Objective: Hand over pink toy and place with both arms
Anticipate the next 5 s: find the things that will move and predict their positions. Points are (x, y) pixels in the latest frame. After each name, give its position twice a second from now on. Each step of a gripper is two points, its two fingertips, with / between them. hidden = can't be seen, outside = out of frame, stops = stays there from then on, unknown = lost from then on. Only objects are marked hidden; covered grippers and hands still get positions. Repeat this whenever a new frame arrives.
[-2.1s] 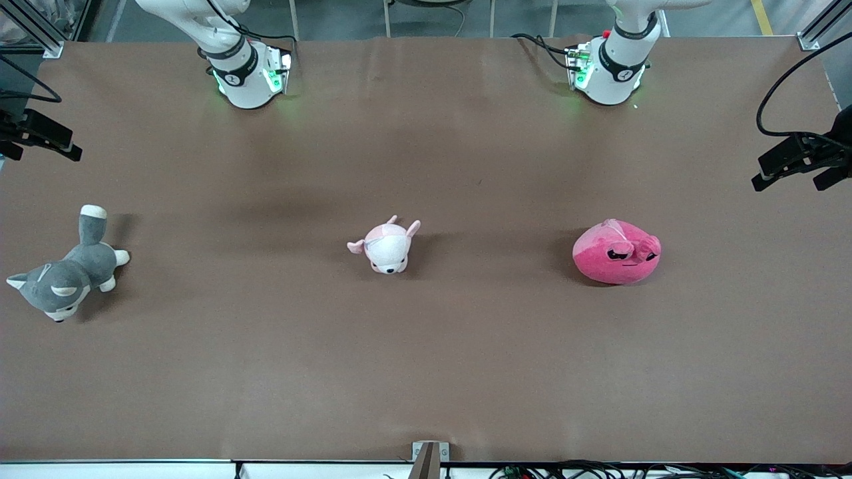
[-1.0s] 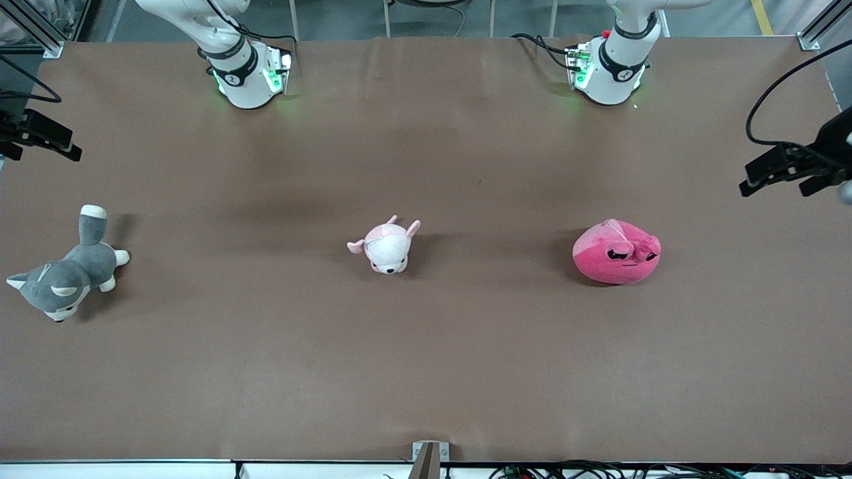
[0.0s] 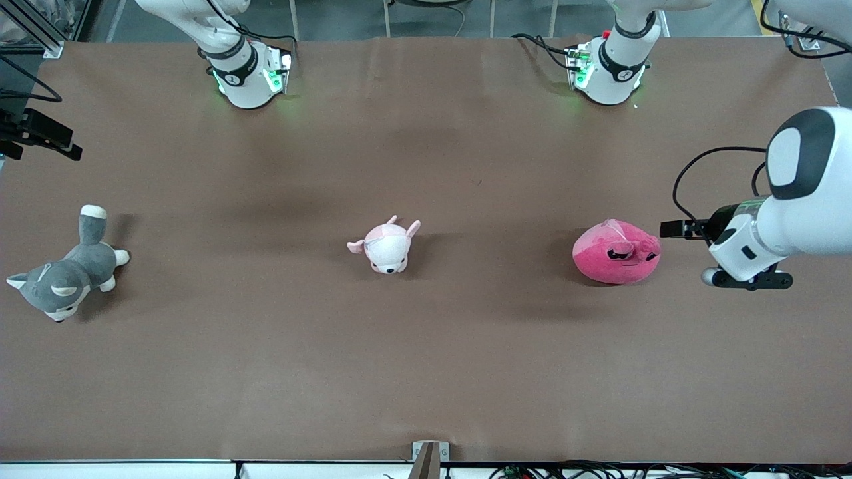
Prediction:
bright pink round plush toy: (616, 253) (616, 253) (616, 253) (616, 253) (616, 253) (595, 244) (560, 228) (525, 213) (475, 191) (422, 168) (374, 148)
robot's left gripper: (663, 233)/(707, 234) (650, 246)/(691, 246) (642, 249)/(680, 249) (640, 249)/(670, 248) (639, 247)/(660, 246) (647, 246)/(652, 246) (639, 238)/(643, 238) (552, 191)/(557, 190) (451, 137)/(456, 136) (393, 113)/(398, 113) (376, 112)/(381, 112)
robot's right gripper: (23, 154)/(78, 155) (23, 154)/(78, 155) (23, 154)/(78, 155) (23, 154)/(78, 155) (23, 154)/(78, 155) (21, 154)/(76, 155) (8, 163)/(64, 165) (51, 219)/(101, 225) (131, 199)/(166, 225) (226, 160)/(251, 197) (308, 119)/(327, 160)

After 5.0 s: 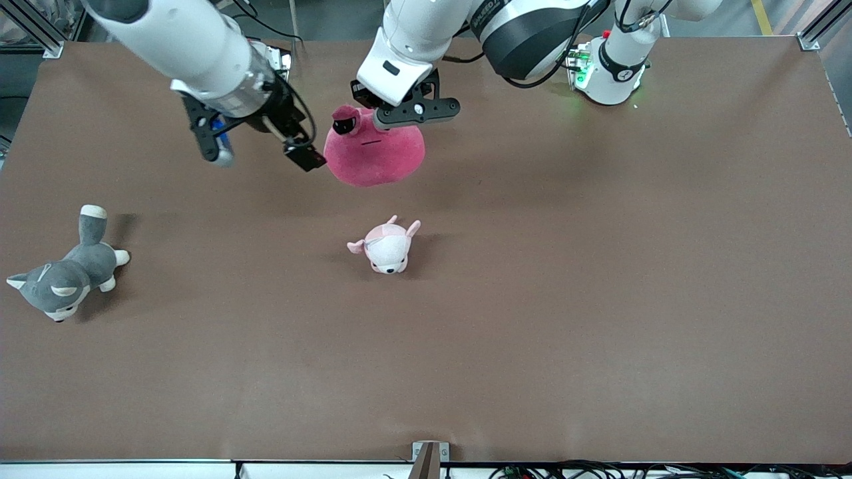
bright pink round plush toy: (374, 148) (375, 148) (377, 150) (359, 159) (340, 169) (308, 190) (250, 233) (245, 242) (240, 250) stops
robot's left gripper: (377, 112)/(382, 111) (372, 112)/(377, 112) (372, 113)/(377, 113) (372, 113)/(377, 112) (370, 113)/(376, 112) (357, 102)/(396, 98) (434, 82)/(488, 78) (530, 85)/(588, 86) (631, 113)/(691, 118) (708, 148)/(767, 152) (751, 166)/(810, 171)
robot's right gripper: (302, 120)/(321, 161) (330, 112)/(350, 151) (332, 103)/(352, 139) (342, 120)/(347, 129) (338, 125)/(342, 132) (287, 161)/(290, 167) (230, 214)/(233, 218) (217, 230)/(220, 233) (198, 231)/(209, 243) (138, 249)/(175, 261) (87, 243)/(136, 245)

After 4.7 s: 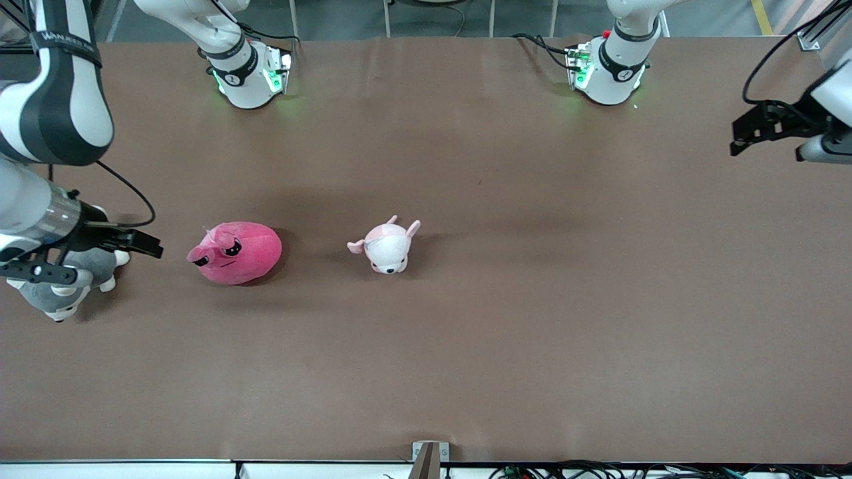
robot's left gripper: (733, 151)/(794, 156) (758, 176)/(817, 180) (780, 176)/(841, 178) stops
robot's right gripper: (116, 248)/(159, 254) (71, 234)/(121, 236) (33, 230)/(86, 231) (37, 225)/(91, 225) (38, 204)/(92, 203) (28, 175)/(83, 174) (20, 159)/(76, 158) stops

